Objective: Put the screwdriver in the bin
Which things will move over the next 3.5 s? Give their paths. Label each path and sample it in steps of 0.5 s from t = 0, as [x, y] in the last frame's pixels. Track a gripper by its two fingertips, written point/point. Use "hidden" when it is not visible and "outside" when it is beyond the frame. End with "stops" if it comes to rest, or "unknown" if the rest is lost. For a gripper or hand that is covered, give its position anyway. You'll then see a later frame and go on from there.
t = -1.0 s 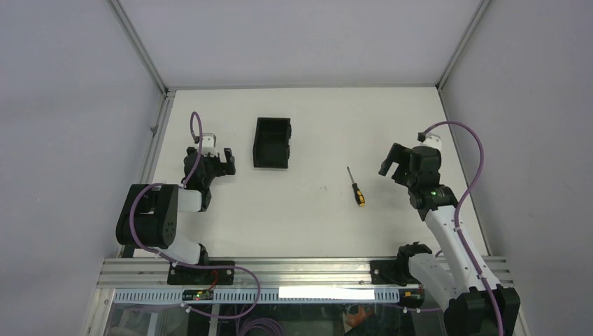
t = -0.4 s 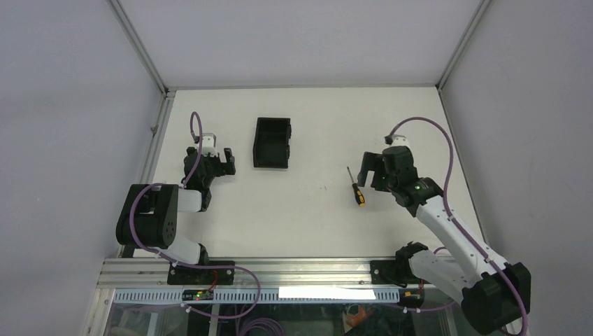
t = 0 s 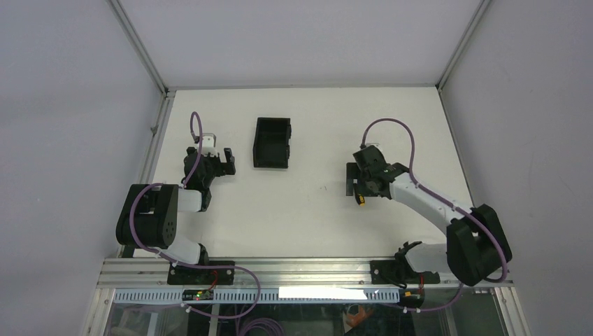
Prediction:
black and yellow screwdriver: [356, 188] [356, 185] [345, 163] [283, 140] [272, 136] [272, 144] [275, 148] [276, 149]
robot's right gripper: [351, 191]/[375, 192] [357, 195]/[359, 195] [342, 164]/[346, 164] [282, 147]/[287, 146] [273, 143]/[277, 141] [272, 147]/[280, 144] [269, 147]/[283, 142] [329, 134]/[355, 131]

